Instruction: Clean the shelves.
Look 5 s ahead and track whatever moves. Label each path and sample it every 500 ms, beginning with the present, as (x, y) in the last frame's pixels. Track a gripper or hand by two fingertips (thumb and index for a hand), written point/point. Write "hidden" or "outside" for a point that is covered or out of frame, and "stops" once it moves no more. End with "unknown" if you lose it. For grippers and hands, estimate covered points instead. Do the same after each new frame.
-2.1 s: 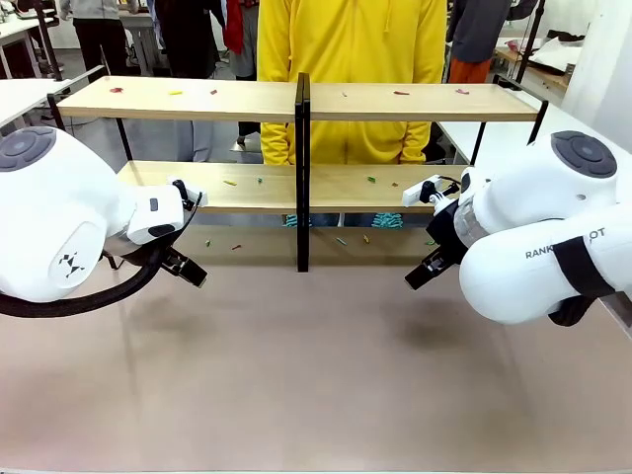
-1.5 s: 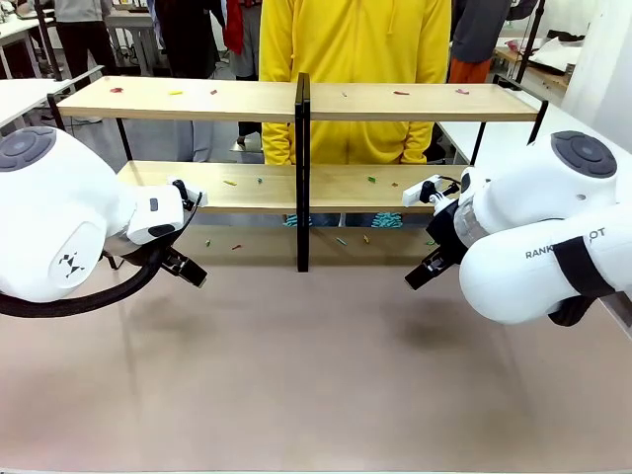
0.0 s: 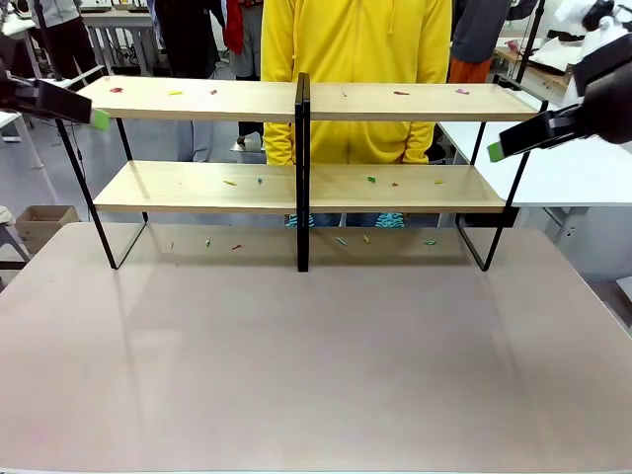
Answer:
turquoise microfiber duster: (389, 220) (358, 180) (328, 139) (318, 35) (350, 8) (374, 6) (391, 6) (410, 8) (429, 10) (430, 17) (429, 22)
hand on the right: outside outside (363, 120)/(357, 134) (353, 28)/(339, 43) (363, 1)/(351, 5) (378, 0)/(367, 0) (385, 4)/(379, 7) (388, 11)/(391, 18) (391, 18)/(403, 29) (391, 22)/(406, 34) (391, 24)/(407, 36)
robot's left gripper: (103, 123)/(52, 110) (152, 141)/(95, 129) (151, 137)/(96, 126) (150, 99)/(92, 89) (156, 107)/(98, 96) stops
robot's right gripper: (544, 141)/(493, 151) (516, 167)/(455, 171) (514, 152)/(452, 155) (510, 156)/(450, 159) (510, 147)/(449, 149) (510, 124)/(448, 126) (515, 114)/(451, 116) (519, 108)/(454, 110) (519, 108)/(454, 110) (520, 109)/(455, 111) (626, 92)/(596, 40)

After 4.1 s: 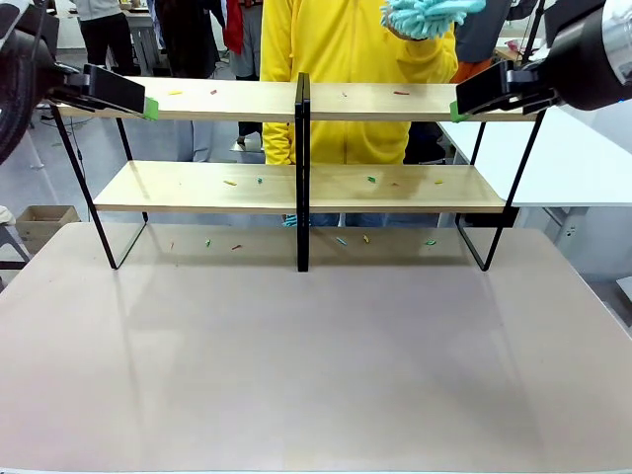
turquoise microfiber duster: (433, 10) (430, 18) (429, 22) (431, 24) (431, 23) (431, 22) (430, 22) (429, 23) hidden hidden hidden
hand on the right: (391, 20)/(405, 32) (391, 23)/(406, 34) (391, 24)/(407, 36) (392, 26)/(408, 38) (392, 26)/(408, 38) (393, 26)/(409, 38) (393, 26)/(410, 38) (390, 30)/(409, 43) (389, 83)/(406, 96) (396, 163)/(407, 173) (395, 225)/(401, 233)
robot's right gripper: (519, 108)/(454, 110) (525, 114)/(462, 111) (630, 90)/(601, 38) (533, 58)/outside (445, 45)/outside (443, 37)/(436, 10) (441, 28)/(438, 19) (440, 36)/(438, 28) (470, 21)/(469, 13) outside outside

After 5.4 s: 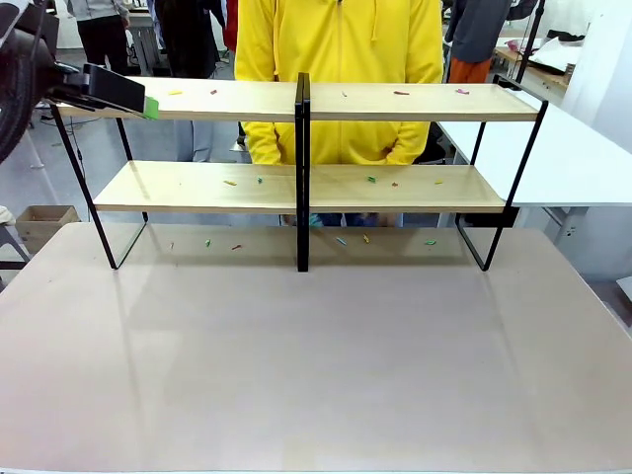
turquoise microfiber duster: hidden hidden hidden hidden (602, 6) (619, 17) (611, 38) (598, 103) (584, 167) (560, 217) (496, 211)
turquoise microfiber duster: (316, 221) (350, 168) (344, 124) (321, 66) (314, 43) (349, 60) (409, 62) (437, 67) (465, 71) (491, 75) (501, 57)
hand on the left: (301, 219)/(295, 228) (321, 156)/(317, 168) (315, 118)/(310, 129) (308, 58)/(301, 67) (315, 22)/(307, 30) (356, 23)/(347, 36) (395, 28)/(383, 53) (421, 33)/(409, 59) (447, 38)/(435, 65) (467, 41)/(456, 67) (458, 42)/(453, 61)
hand on the right: (365, 219)/(372, 228) (370, 171)/(369, 184) (385, 172)/(384, 183) (390, 198)/(393, 206) (395, 215)/(401, 220) (395, 216)/(401, 221) (401, 216)/(407, 221) outside outside outside outside
robot's right gripper: outside outside outside (577, 3)/outside outside outside outside outside outside outside (556, 225)/(551, 227)

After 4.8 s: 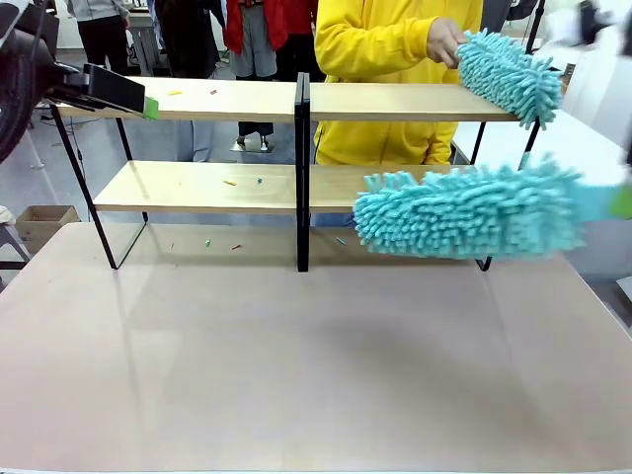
turquoise microfiber duster: (523, 209) (454, 214) (415, 175) (389, 192) (413, 194) (457, 196) (471, 190) (444, 183) (531, 204) hidden hidden
turquoise microfiber duster: (504, 74) (497, 32) (328, 213) hidden hidden hidden (279, 146) (273, 40) (251, 43) (194, 46) (139, 44)
yellow scrap: (175, 93) (175, 93) (175, 93) (175, 93) (175, 93) (175, 93) (175, 93) (175, 93) (175, 93) (161, 94) hidden
pink scrap: (213, 92) (213, 92) (213, 92) (213, 92) (213, 92) (213, 92) (213, 92) (213, 92) (213, 92) (172, 91) hidden
hand on the left: (465, 39)/(459, 62) (446, 46)/(444, 59) (312, 184)/(306, 196) (282, 219)/(275, 226) (282, 220)/(275, 227) (278, 196)/(270, 203) (264, 102)/(256, 112) (254, 24)/(248, 37) (246, 11)/(233, 25) (200, 7)/(183, 17) (132, 4)/(117, 12)
hand on the right: outside outside (404, 220)/(408, 226) outside outside (388, 219)/(393, 225) (382, 214)/(387, 220) (385, 212)/(390, 217) (379, 214)/(384, 219) (369, 217)/(374, 222) (366, 218)/(371, 224)
robot's right gripper: outside (518, 226)/(512, 228) (463, 200)/(456, 200) (424, 213)/(418, 213) (422, 220)/(416, 219) (488, 220)/(481, 218) (491, 216)/(483, 216) (468, 210)/(461, 208) (584, 235)/(582, 233) outside outside

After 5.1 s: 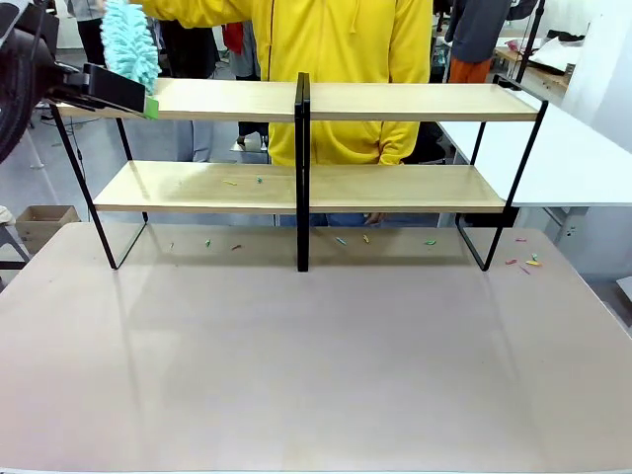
turquoise microfiber duster: hidden hidden hidden hidden hidden (444, 274) (356, 269) (343, 261) (306, 271) (274, 272) (256, 264)
turquoise microfiber duster: (128, 43) (91, 41) (82, 52) hidden hidden hidden hidden hidden hidden hidden hidden
red scrap: hidden hidden (22, 323) (28, 320) (38, 315) (45, 311) stops
hand on the left: (117, 3)/(104, 12) (64, 6)/(54, 16) (63, 8)/(52, 16) (115, 62)/(104, 70) (200, 150)/(192, 158) (270, 221)/(263, 228) (271, 228)/(262, 236) outside outside outside outside
hand on the right: (365, 218)/(370, 224) (366, 218)/(371, 224) (368, 216)/(373, 221) (368, 216)/(373, 222) (368, 218)/(373, 224) (368, 219)/(374, 226) (373, 224)/(380, 232) outside outside outside outside
robot's right gripper: outside outside outside outside outside (592, 277)/(594, 282) (414, 283)/(410, 288) (394, 269)/(388, 272) (319, 297)/(313, 299) (309, 294)/(302, 296) (282, 287)/(275, 288)

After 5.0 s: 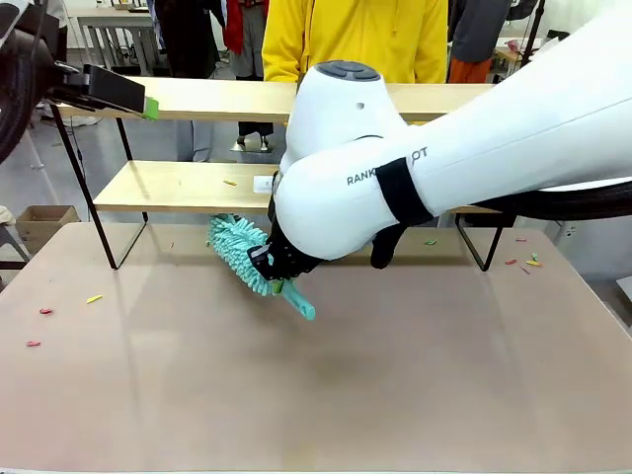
turquoise microfiber duster: (256, 264) (247, 260) (244, 257) (234, 256) (215, 257) (195, 259) (195, 259) (200, 258) (234, 269) (288, 303) (282, 303)
turquoise microfiber duster: hidden (334, 223) (373, 219) (405, 216) (427, 214) (450, 213) (421, 212) (379, 212) (349, 212) (398, 210) (444, 207)
thin red scrap: (172, 245) (172, 245) (172, 245) (172, 245) hidden hidden hidden hidden (117, 299) stops
green scrap: (207, 243) (207, 243) (207, 243) (207, 243) hidden hidden hidden hidden (104, 317) stops
red scrap: hidden hidden hidden (218, 248) hidden hidden hidden hidden (135, 306) stops
green scrap: (430, 242) (430, 242) (430, 242) (430, 242) hidden hidden hidden hidden (459, 236) hidden hidden
hand on the left: outside outside outside (388, 154)/(380, 166) outside outside outside outside (345, 159)/(336, 171) (384, 156)/(376, 168) (419, 150)/(411, 164)
robot's right gripper: (282, 287)/(275, 288) (266, 286)/(259, 287) (254, 277)/(247, 277) (263, 277)/(257, 277) (247, 282)/(241, 282) (218, 281)/(212, 282) (228, 286)/(222, 288) (239, 280)/(235, 282) (289, 274)/(286, 276) (376, 329)/(373, 333) (359, 323)/(357, 327)

